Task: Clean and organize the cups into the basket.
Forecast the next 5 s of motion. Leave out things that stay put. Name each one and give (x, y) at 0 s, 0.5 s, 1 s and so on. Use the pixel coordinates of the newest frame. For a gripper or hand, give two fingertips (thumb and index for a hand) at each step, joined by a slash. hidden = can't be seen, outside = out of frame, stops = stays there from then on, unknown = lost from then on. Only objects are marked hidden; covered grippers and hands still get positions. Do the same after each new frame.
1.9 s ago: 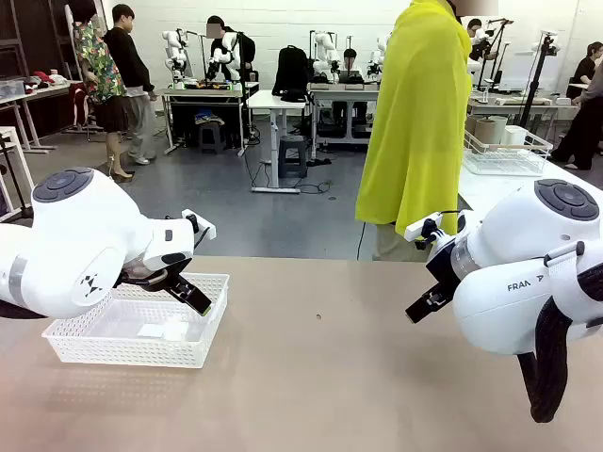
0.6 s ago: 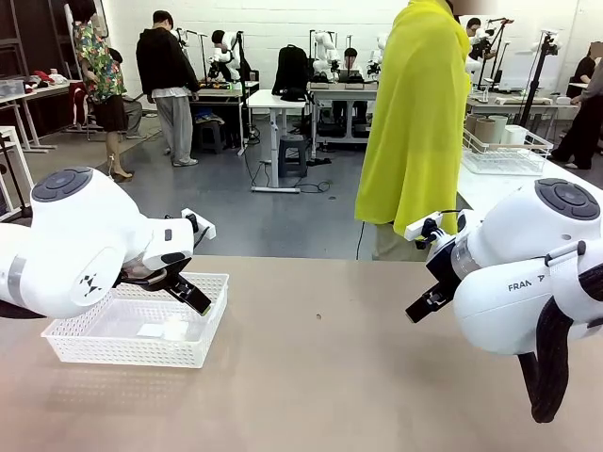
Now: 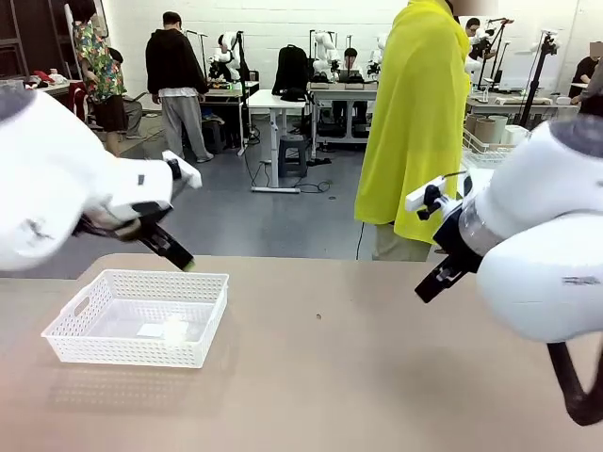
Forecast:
brown cup: (484, 134) (484, 134) (486, 131) (495, 119) (504, 106) (510, 97) (509, 95) (507, 97) hidden hidden hidden
blue cloth: hidden hidden hidden hidden hidden (523, 108) (520, 114) (521, 118) (514, 115) (507, 112) (506, 136)
hand on the left: outside outside (491, 118)/(498, 122) (495, 103)/(505, 110) (500, 88)/(512, 98) (502, 79)/(515, 89) (502, 80)/(511, 88) (503, 80)/(510, 90) outside outside (509, 92)/(517, 99)
robot's left gripper: (189, 268)/(158, 243) (134, 283)/(108, 250) (134, 282)/(108, 252) (43, 236)/(44, 250) outside outside outside stops
robot's right gripper: (457, 271)/(422, 297) (503, 296)/(461, 335) (501, 294)/(458, 329) (569, 226)/(544, 214) outside outside outside stops

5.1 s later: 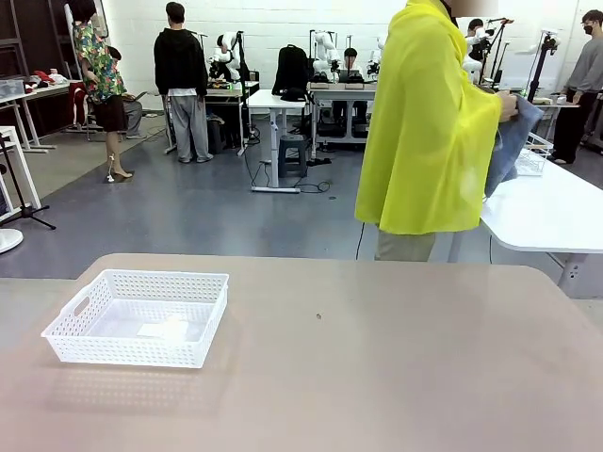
brown cup: hidden (511, 136) (509, 182) (484, 262) (464, 327) stops
blue cloth: (508, 141) (504, 154) (499, 167) (499, 167) (498, 166) (496, 156) (468, 158) (468, 153) (470, 153) (484, 148) (492, 148)
hand on the left: (509, 92)/(517, 99) (526, 108)/(542, 118) (533, 155)/(543, 165) (507, 229)/(497, 242) (491, 289)/(461, 296) (552, 153)/(568, 165) (495, 118)/(505, 125) (492, 116)/(498, 123) (494, 116)/(506, 122) (494, 128)/(500, 137) (492, 108)/(500, 103)
hand on the right: outside outside outside outside (517, 137)/(508, 135) (509, 126)/(500, 125) (486, 114)/(483, 108) (484, 112)/(482, 105) (488, 112)/(484, 105) (500, 115)/(495, 109) (500, 112)/(495, 106)
robot's left gripper: outside outside outside outside outside outside (26, 264)/outside (50, 273)/(4, 277) (48, 269)/(2, 273) (73, 279)/(31, 280) (83, 282)/(41, 283)
robot's right gripper: outside outside outside outside outside outside outside (557, 303)/(568, 335) (572, 290)/(582, 323) (516, 292)/(532, 334) (503, 301)/(515, 338)

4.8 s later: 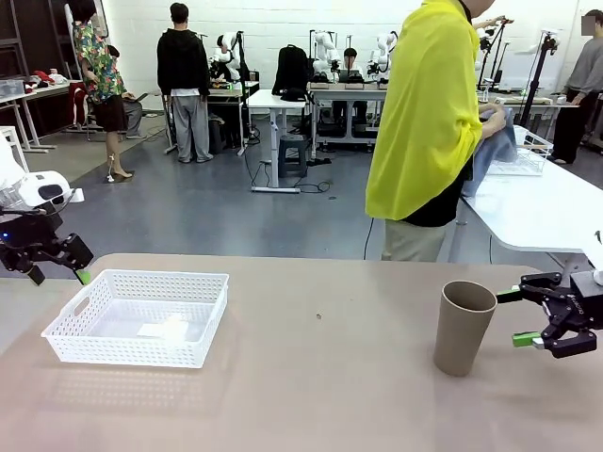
white perforated plastic basket: (141, 319) (141, 319) (141, 319) (141, 319) (141, 319) (141, 319) (140, 319) (138, 319) (142, 319) (169, 319) (196, 319)
brown cup: (464, 327) (464, 327) (464, 327) (464, 327) (464, 327) (464, 327) (460, 326) (455, 326) (459, 315) (500, 264) (541, 212)
brown cup: hidden (482, 122) (485, 113) (494, 105) (500, 94) (502, 97) stops
blue cloth: (491, 146) (494, 150) (491, 151) (495, 132) (503, 126) stops
hand on the left: (490, 110)/(498, 106) (495, 105)/(502, 99) (494, 101)/(504, 106) (497, 89)/(512, 90) (501, 86)/(523, 86) (504, 86)/(526, 83) (505, 87)/(527, 82) (506, 87)/(528, 82) (505, 86)/(528, 82) (502, 84)/(527, 82) (499, 81)/(526, 82)
robot's left gripper: (82, 282)/(41, 283) (83, 282)/(41, 283) (82, 283)/(41, 284) (78, 291)/(36, 292) (75, 300)/(33, 301) (76, 306)/(34, 306) (84, 311)/(43, 312) (77, 319)/(59, 319) (73, 318)/(66, 319) (80, 318)/(77, 318) (135, 315)/(133, 315)
robot's right gripper: (499, 301)/(514, 340) (503, 300)/(515, 338) (500, 305)/(512, 342) (482, 320)/(492, 356) (472, 321)/(481, 355) (451, 324)/(460, 358) (441, 325)/(451, 358) (434, 333)/(440, 349) (433, 339)/(435, 344) (443, 309)/(450, 336) (519, 210)/(519, 235)

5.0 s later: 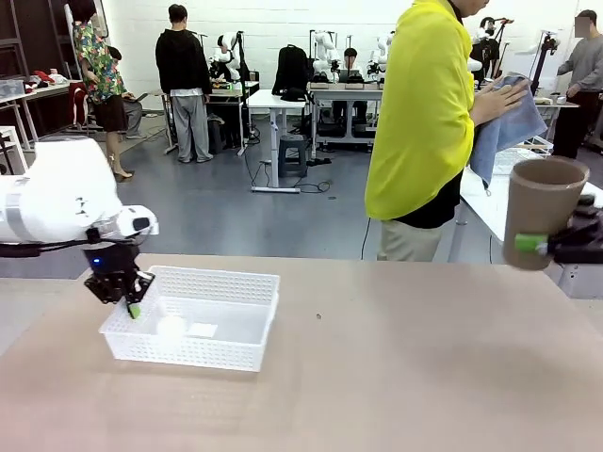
white perforated plastic basket: (196, 319) (242, 316) (280, 316) (307, 322) (310, 324) stops
brown cup: (541, 212) (557, 177) (570, 149) (565, 159) (563, 161) (543, 168) (388, 215) (333, 271) (330, 286) (327, 300) (329, 306)
brown cup: (502, 99) (501, 101) (500, 102) (500, 102) (499, 102) (498, 101) hidden (499, 96) (497, 99) (494, 102) (492, 110)
blue cloth: (506, 123) (505, 126) (506, 126) (505, 127) (506, 125) (505, 123) hidden (509, 114) (506, 120) (504, 126) (504, 145)
hand on the left: (499, 81)/(526, 82) (499, 86)/(522, 83) (500, 89)/(522, 85) (500, 89)/(524, 83) (500, 86)/(525, 82) (500, 85)/(526, 82) outside (502, 80)/(526, 83) (501, 79)/(525, 84) (500, 78)/(524, 85) (507, 89)/(521, 99)
robot's left gripper: (135, 315)/(133, 315) (183, 310)/(180, 310) (213, 315)/(210, 315) (238, 321)/(235, 321) (245, 320)/(242, 320) stops
robot's right gripper: (519, 210)/(519, 235) (532, 187)/(529, 210) (547, 159)/(544, 179) (542, 168)/(539, 188) (542, 168)/(539, 188) (519, 178)/(517, 201) (373, 218)/(372, 253) (334, 276)/(337, 313) (337, 293)/(341, 329) (332, 294)/(337, 331) (333, 295)/(336, 331)

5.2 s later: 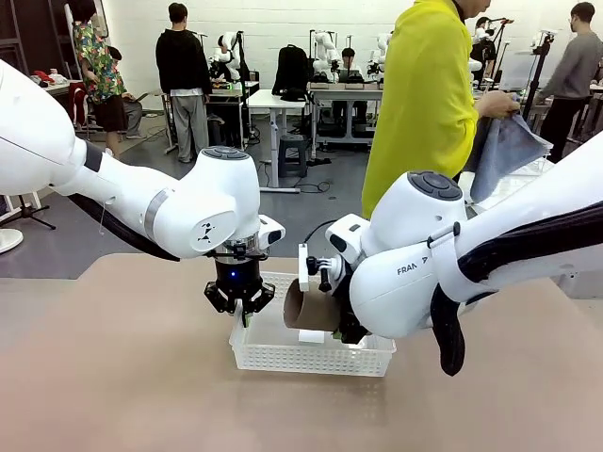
brown cup: (330, 308) (333, 313) (336, 317) (340, 323) (341, 331) (341, 333) stops
brown cup: (492, 114) (490, 115) (488, 117) (487, 117) (485, 116) hidden (487, 111) (491, 121) (495, 151) (480, 268) (466, 309)
blue cloth: (505, 153) (505, 150) (505, 146) (505, 143) (502, 144) hidden (491, 163) stops
hand on the left: (511, 95)/(519, 106) (507, 98)/(514, 109) (503, 102)/(510, 112) (500, 105)/(506, 115) (499, 105)/(506, 115) outside (520, 91)/(530, 104) (508, 101)/(526, 106) (508, 124)/(521, 135) (505, 233)/(476, 256) (506, 206)/(508, 223)
robot's right gripper: (335, 302)/(337, 337) (344, 305)/(345, 338) (344, 314)/(343, 345) (346, 318)/(346, 351) (350, 303)/(349, 338) (420, 226)/(414, 254) (541, 287)/(547, 317) (573, 294)/(583, 326) stops

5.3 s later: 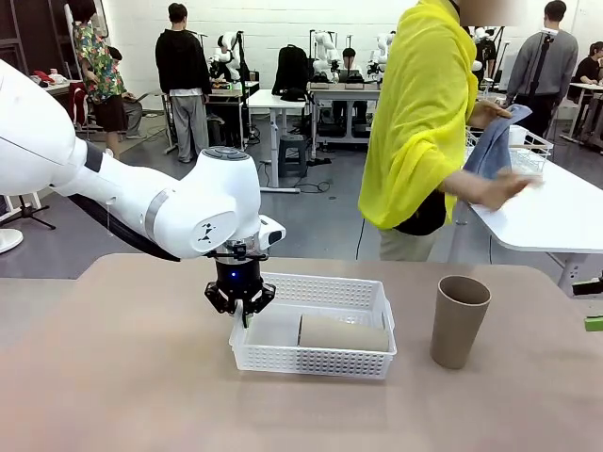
brown cup: (459, 321) (459, 321) (459, 321) (459, 321) (459, 321) (459, 321) (459, 321) (459, 318) (469, 274) (480, 231) (481, 230)
blue cloth: (491, 155) (476, 158) (466, 157) (472, 152) (484, 145) (495, 139) (505, 125) (512, 111) (517, 105) (513, 107) (509, 106)
hand on the left: (508, 170)/(538, 180) (511, 126)/(525, 131) (484, 108)/(492, 112) (486, 106)/(494, 108) (495, 103)/(503, 102) (501, 100)/(510, 96) (501, 81)/(517, 87) (500, 78)/(520, 89) (497, 82)/(521, 93) (498, 83)/(516, 98) (500, 82)/(512, 102)
hand on the right: (511, 116)/(500, 117) (492, 109)/(485, 107) (480, 105)/(475, 101) (480, 105)/(475, 101) outside outside outside outside outside outside outside
robot's right gripper: (575, 291)/(586, 324) (549, 304)/(562, 337) (498, 323)/(513, 354) (489, 318)/(502, 347) (473, 317)/(485, 345) (456, 318)/(469, 345) (443, 329)/(449, 342) (443, 327)/(451, 343) (457, 280)/(464, 302) (470, 230)/(474, 254) (466, 237)/(470, 261)

